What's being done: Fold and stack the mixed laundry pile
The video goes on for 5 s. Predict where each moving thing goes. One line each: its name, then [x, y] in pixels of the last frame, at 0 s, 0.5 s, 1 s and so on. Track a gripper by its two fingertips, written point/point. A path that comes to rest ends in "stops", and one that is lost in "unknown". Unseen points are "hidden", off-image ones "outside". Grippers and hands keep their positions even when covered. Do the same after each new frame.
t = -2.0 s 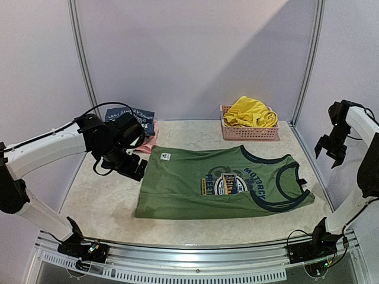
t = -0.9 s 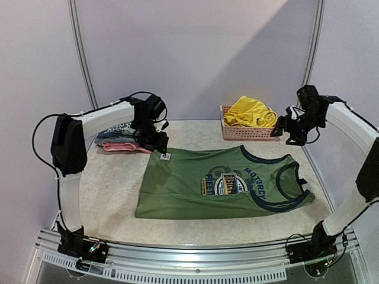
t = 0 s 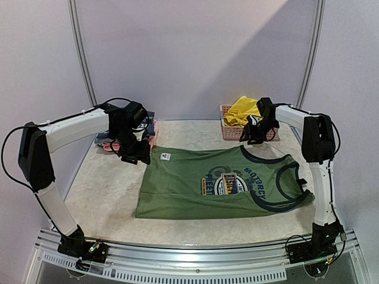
robot's left gripper: [137, 163]/[149, 163] [139, 163]/[150, 162] [139, 162]/[150, 162] [150, 149]/[161, 149] [164, 144]/[172, 143] [164, 143]/[170, 141] [171, 141]/[172, 141] [170, 142]/[170, 142] [163, 126]/[163, 126] [162, 131]/[162, 131] [158, 142]/[158, 142]
robot's right gripper: [240, 140]/[248, 143] [239, 145]/[242, 146] [241, 146]/[241, 146] [254, 149]/[254, 149] [257, 150]/[257, 150] [257, 146]/[257, 146] [256, 146]/[256, 146] [256, 143]/[256, 143] [255, 141]/[255, 141] [256, 143]/[256, 143] [256, 148]/[256, 148]

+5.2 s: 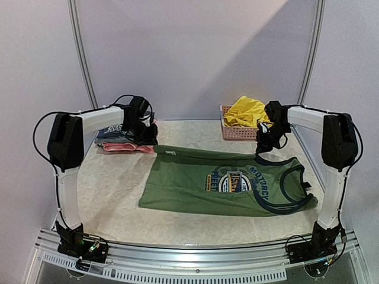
green tank top: [222, 183] [223, 185] [224, 186] [224, 186] [224, 186] [224, 186] [224, 186] [224, 186] [223, 187] [216, 188] [202, 189]
robot's left gripper: [156, 144]/[156, 144] [154, 153]/[154, 153] [153, 163]/[154, 163] [148, 163]/[153, 162] [156, 147]/[160, 147] [169, 152]/[174, 153] [170, 156]/[175, 157] [169, 164]/[173, 164] [166, 168]/[170, 169] [154, 178]/[158, 179] [142, 190]/[147, 191]
robot's right gripper: [257, 152]/[257, 152] [259, 156]/[259, 156] [259, 168]/[259, 169] [260, 173]/[263, 174] [266, 169]/[270, 170] [274, 185]/[279, 187] [274, 189]/[280, 191] [272, 199]/[278, 201] [270, 198]/[277, 199] [265, 191]/[271, 192] [247, 177]/[253, 178]

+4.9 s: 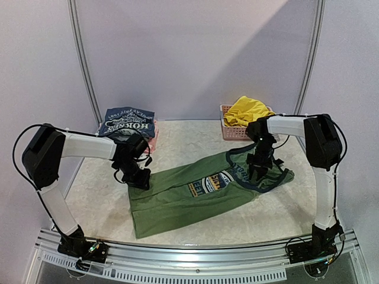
green tank top: [205, 189] [182, 191] [167, 193] [165, 191] [171, 185] stops
robot's left gripper: [144, 188]/[148, 189] [129, 207]/[134, 207] [123, 220]/[128, 220] [123, 224]/[128, 223] [142, 215]/[147, 215] [137, 195]/[142, 196] [130, 189]/[139, 190] [127, 193]/[137, 195] [124, 209]/[132, 210] [124, 215]/[131, 215] [129, 207]/[137, 207]
robot's right gripper: [250, 179]/[256, 180] [218, 164]/[224, 166] [183, 158]/[188, 162] [189, 154]/[193, 158] [204, 141]/[208, 146] [209, 132]/[215, 138] [237, 138]/[246, 142] [239, 147]/[244, 149] [232, 142]/[232, 142] [218, 141]/[218, 141] [217, 137]/[217, 138]

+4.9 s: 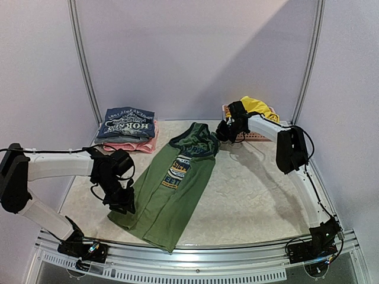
robot's left gripper: [127, 213]/[135, 213] [130, 188]/[141, 188] [119, 192]/[131, 192] [105, 204]/[117, 202] [107, 213]/[116, 210] [113, 215]/[113, 215] [125, 223]/[125, 223] [124, 225]/[124, 225] [123, 227]/[123, 227] stops
robot's right gripper: [216, 138]/[216, 138] [220, 120]/[226, 125] [210, 144]/[222, 148] [214, 194]/[229, 197] [219, 196]/[233, 198] [225, 202]/[239, 204] [218, 218]/[232, 221] [170, 245]/[184, 247] [171, 253]/[184, 259] [179, 256]/[190, 262] [179, 255]/[187, 260]

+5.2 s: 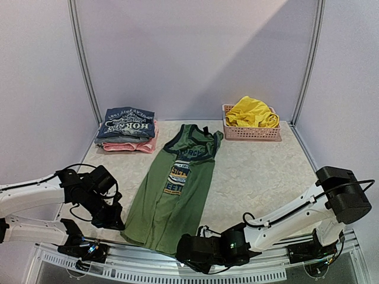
green tank top: [173, 191] [175, 191] [180, 192] [188, 187] [191, 176] [191, 173] [191, 170] [191, 169] stops
robot's left gripper: [124, 229]/[124, 229] [124, 229]/[124, 229] [132, 230]/[132, 230] [151, 213]/[151, 213] [162, 188]/[162, 188] [156, 172]/[156, 172] [160, 167]/[160, 167] [159, 167]/[159, 167] [160, 169]/[160, 169] [159, 163]/[162, 161] [154, 151]/[161, 147]
robot's right gripper: [176, 255]/[184, 260] [179, 258]/[180, 259] [206, 250]/[206, 250] [222, 236]/[223, 236] [225, 192]/[226, 192] [217, 175]/[217, 175] [221, 172]/[221, 172] [218, 171]/[219, 171] [219, 171]/[219, 171] [212, 153]/[221, 157] [210, 155]/[219, 158]

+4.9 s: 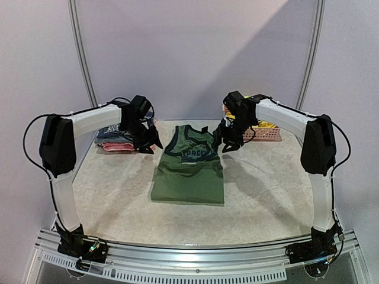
green tank top: [189, 167] [189, 167] [189, 168] [190, 171] [192, 175] stops
robot's left gripper: [154, 153]/[162, 148] [167, 175]/[171, 175] [166, 191]/[170, 191] [164, 203]/[167, 204] [156, 204]/[159, 204] [169, 187]/[173, 187] [179, 187]/[182, 188] [169, 169]/[173, 169] [154, 160]/[161, 163] [134, 172]/[151, 187] [138, 182]/[149, 198]
robot's right gripper: [212, 148]/[222, 152] [197, 179]/[201, 180] [201, 198]/[203, 198] [205, 203]/[207, 203] [209, 204]/[212, 204] [214, 187]/[219, 188] [223, 191]/[228, 192] [227, 191]/[232, 191] [226, 196]/[238, 198] [224, 208]/[233, 211] [222, 210]/[229, 214]

